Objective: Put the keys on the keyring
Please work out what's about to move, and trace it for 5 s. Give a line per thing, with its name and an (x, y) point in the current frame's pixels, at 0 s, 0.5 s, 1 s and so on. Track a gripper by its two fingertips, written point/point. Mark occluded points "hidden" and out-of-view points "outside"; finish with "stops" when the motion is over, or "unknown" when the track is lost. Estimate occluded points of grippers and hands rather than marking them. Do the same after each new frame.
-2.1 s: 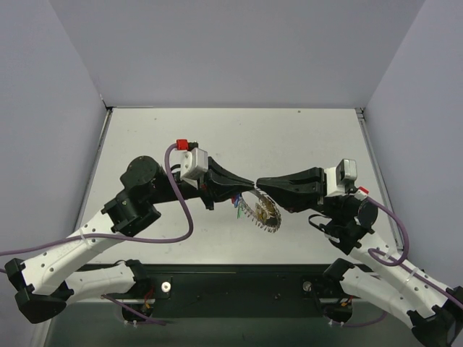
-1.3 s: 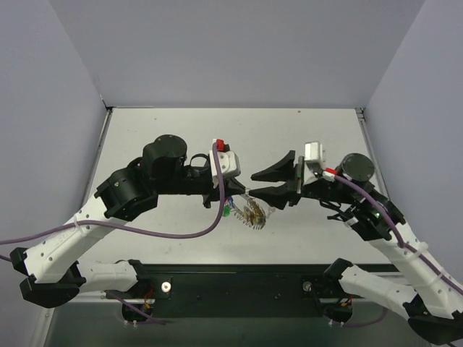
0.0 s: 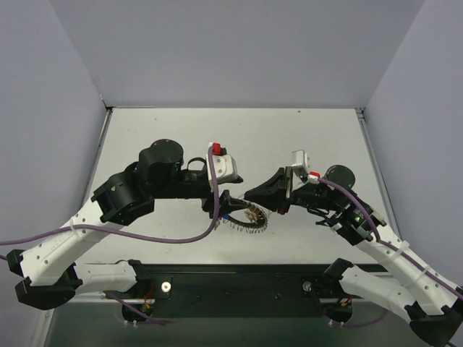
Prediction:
large metal keyring disc with wire loops: (245, 215) (249, 199) (252, 200) (255, 203) (248, 209) (234, 209) (222, 210) (220, 209) (221, 209) (220, 209) (219, 219)
silver key with black tag: (272, 209) (272, 209) hidden hidden hidden (272, 209) (272, 209) (272, 209) (272, 207) (272, 195) (264, 202)
robot's left gripper: (243, 180)/(247, 205) (234, 164)/(240, 186) (247, 169)/(249, 183) (252, 177)/(253, 178) (251, 177)/(251, 177) (231, 189)/(231, 189) (214, 188)/(214, 188) (216, 188)/(216, 188) (216, 189)/(216, 189) (215, 188)/(215, 188) (215, 201)/(215, 201)
robot's right gripper: (244, 193)/(244, 193) (255, 179)/(255, 179) (258, 176)/(258, 176) (257, 176)/(257, 176) (260, 175)/(262, 169) (258, 185)/(277, 178) (273, 202)/(280, 202) (272, 209)/(275, 208) (274, 205)/(274, 205) (275, 191)/(275, 191) (265, 201)/(265, 201)

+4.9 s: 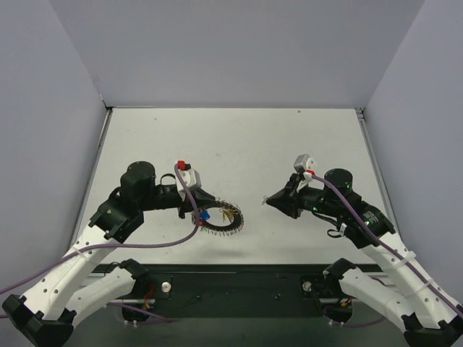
large metal keyring disc with wire loops: (218, 218) (223, 230) (225, 234) (229, 240) (232, 243) (233, 244) (231, 243) (229, 242) stops
silver key with black tag: (265, 200) (249, 218) (245, 223) (244, 228) (242, 232) (244, 230) (244, 228) (243, 228) (237, 229) (234, 228) (234, 231)
robot's left gripper: (215, 199)/(215, 199) (220, 210)/(220, 210) (224, 219)/(224, 219) (231, 224)/(231, 224) (235, 226)/(235, 226) (237, 226)/(237, 226) (235, 224)/(235, 224) (234, 223)/(234, 223) (230, 222)/(230, 222) (226, 220)/(226, 220) (225, 223)/(225, 223)
robot's right gripper: (266, 198)/(266, 198) (251, 215)/(251, 215) (246, 219)/(246, 219) (243, 224)/(243, 224) (241, 228)/(241, 228) (237, 223)/(237, 223) (237, 219)/(237, 219) (236, 220)/(236, 220) (236, 218)/(236, 218) (238, 218)/(238, 218) (247, 222)/(249, 207)

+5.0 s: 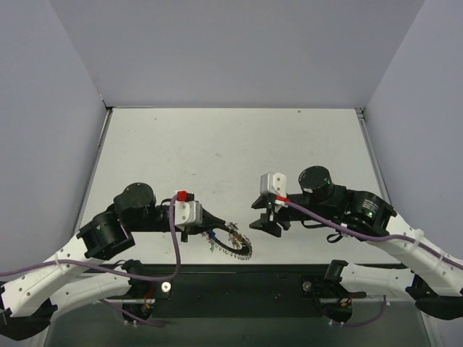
large metal keyring disc with wire loops: (229, 240) (229, 244) (231, 241) (233, 239) (232, 239) (237, 235) (236, 233) (236, 231) (243, 231) stops
silver key with black tag: (234, 231) (233, 237) (234, 235) (235, 235) (236, 237) (238, 232) (239, 230) (240, 228) (245, 226) stops
robot's left gripper: (225, 223)/(225, 223) (224, 230)/(224, 230) (227, 227)/(227, 227) (229, 227)/(229, 227) (230, 227)/(230, 227) (232, 222)/(232, 222) (232, 221)/(232, 221) (230, 208)/(231, 215) (222, 184)/(226, 206) (235, 204)/(236, 221) (238, 206)/(239, 218)
robot's right gripper: (247, 222)/(249, 207) (242, 230)/(241, 217) (235, 228)/(234, 223) (233, 227)/(233, 227) (237, 230)/(236, 215) (239, 223)/(239, 214) (232, 221)/(232, 220) (231, 213)/(231, 213) (237, 213)/(237, 213) stops

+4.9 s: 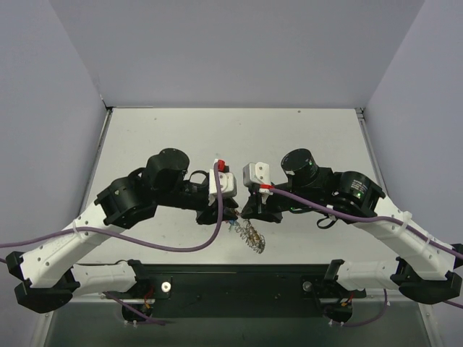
large metal keyring disc with wire loops: (246, 229) (247, 229) (247, 230) (250, 230) (250, 228) (246, 228) (245, 228) (246, 227) (248, 226) (250, 223) (234, 211)
silver key with black tag: (247, 225) (249, 225) (250, 226) (250, 225) (249, 222) (248, 221) (248, 220) (248, 219) (242, 233) (234, 216) (234, 189)
robot's left gripper: (238, 206)/(238, 218) (241, 208)/(242, 215) (244, 211)/(244, 215) (244, 215)/(244, 215) (243, 212)/(243, 212) (243, 209)/(243, 209) (242, 209)/(242, 209) (243, 208)/(243, 208) (246, 207)/(246, 207) (251, 206)/(251, 206) (234, 190)/(234, 190)
robot's right gripper: (239, 212)/(239, 212) (239, 212)/(239, 212) (241, 212)/(241, 212) (241, 214)/(242, 209) (246, 213)/(247, 199) (247, 207)/(247, 206) (246, 210)/(247, 205) (247, 207)/(247, 207) (247, 208)/(247, 208) (250, 210)/(250, 210) (251, 212)/(256, 196)

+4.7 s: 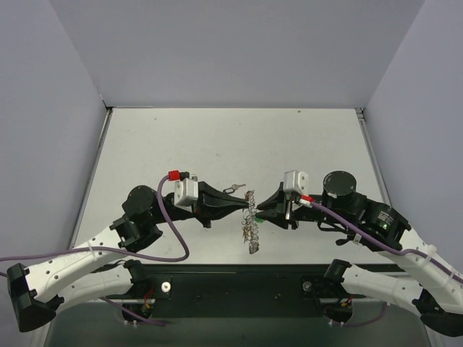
large metal keyring disc with wire loops: (250, 222) (223, 203) (206, 191) (200, 187) (195, 183) stops
robot's left gripper: (247, 202)/(247, 202) (216, 177)/(216, 177) (200, 174)/(200, 174) (184, 169)/(184, 169) stops
robot's right gripper: (253, 211)/(254, 207) (248, 198)/(257, 181) (236, 186)/(253, 176) (228, 147)/(245, 144) (226, 177)/(241, 171) (228, 182)/(238, 177) (228, 189)/(235, 185) (231, 187)/(231, 187) (227, 192)/(237, 186) (227, 193)/(234, 189) (229, 189)/(229, 189)

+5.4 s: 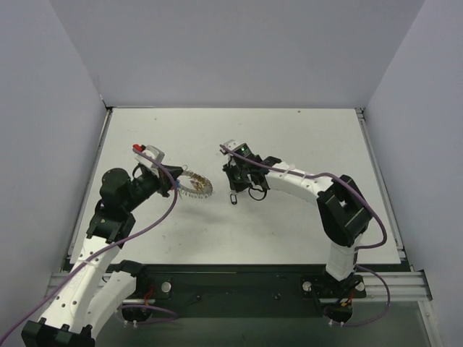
large metal keyring disc with wire loops: (193, 184) (194, 184) (194, 184) (194, 184) (196, 187) (207, 201) (212, 210) (211, 220) (204, 217) (212, 212) (213, 214)
silver key with black tag: (233, 196) (233, 196) (233, 199) (233, 202) (234, 203) (235, 199) (235, 204) (236, 207) (235, 209) (233, 214) (242, 188)
robot's left gripper: (182, 168)/(182, 168) (182, 168)/(182, 168) (182, 169)/(182, 169) (182, 168)/(182, 168) (183, 169)/(183, 169) (198, 183)/(198, 183) (207, 195)/(207, 195) (205, 207)/(205, 207) (199, 207)/(199, 207) (205, 199)/(205, 199) (209, 191)/(209, 191)
robot's right gripper: (232, 187)/(232, 187) (224, 193)/(235, 185) (229, 191)/(229, 191) (231, 194)/(231, 194) (234, 199)/(234, 199) (236, 189)/(236, 189) (238, 200)/(238, 200) (237, 199)/(237, 199) (236, 199)/(236, 199) (232, 204)/(234, 201) (229, 196)/(234, 174)

